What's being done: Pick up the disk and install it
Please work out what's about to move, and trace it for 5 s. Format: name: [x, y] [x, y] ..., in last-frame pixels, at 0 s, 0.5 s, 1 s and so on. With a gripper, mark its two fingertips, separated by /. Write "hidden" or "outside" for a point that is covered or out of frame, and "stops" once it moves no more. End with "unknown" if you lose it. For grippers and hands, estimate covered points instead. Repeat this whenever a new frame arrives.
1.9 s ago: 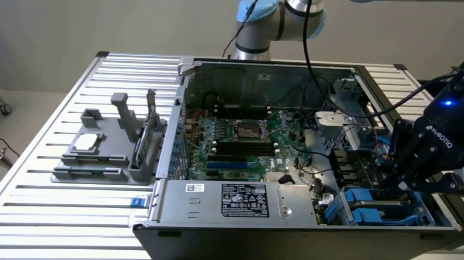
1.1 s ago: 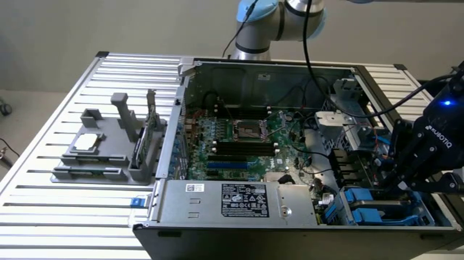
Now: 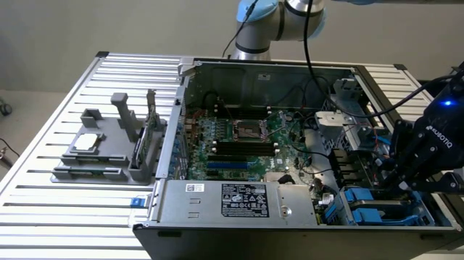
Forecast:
gripper: [386, 194]/[384, 191] [385, 195]/[383, 191] [385, 195]/[383, 191] [388, 198]/[382, 187] [392, 195]/[385, 184] [396, 192]/[389, 180] [402, 187]/[394, 175] [406, 182]/[398, 170] [405, 176]/[397, 164] [401, 175]/[393, 164] [396, 176]/[388, 165]

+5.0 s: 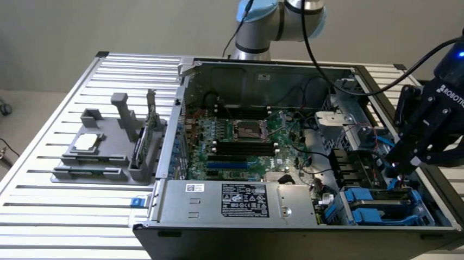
gripper: [396, 176]/[388, 165] [394, 178]/[387, 167] [390, 180]/[383, 168] [389, 181]/[382, 170] [388, 182]/[381, 171] [387, 183]/[381, 172] [383, 180]/[381, 177] [381, 181]/[379, 178] [379, 183]/[377, 180] stops

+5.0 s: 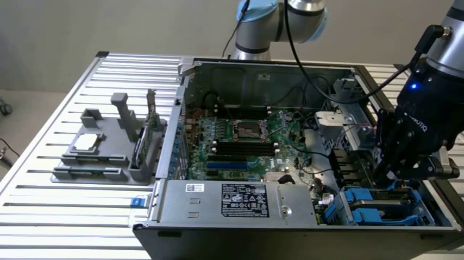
gripper: [377, 186]/[375, 182] [379, 187]/[377, 184] [380, 189]/[378, 186] [380, 190]/[378, 186] [380, 190]/[378, 187] [380, 191]/[378, 187] [380, 192]/[378, 188] stops

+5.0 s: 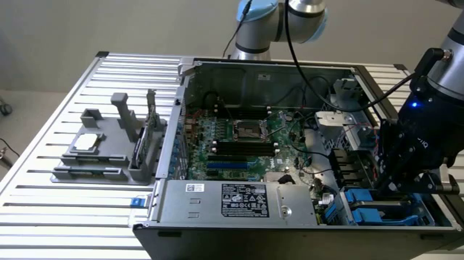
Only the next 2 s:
gripper: [379, 195]/[378, 192] [383, 195]/[379, 187] [388, 189]/[384, 181] [381, 188]/[376, 180] [376, 187]/[372, 178]

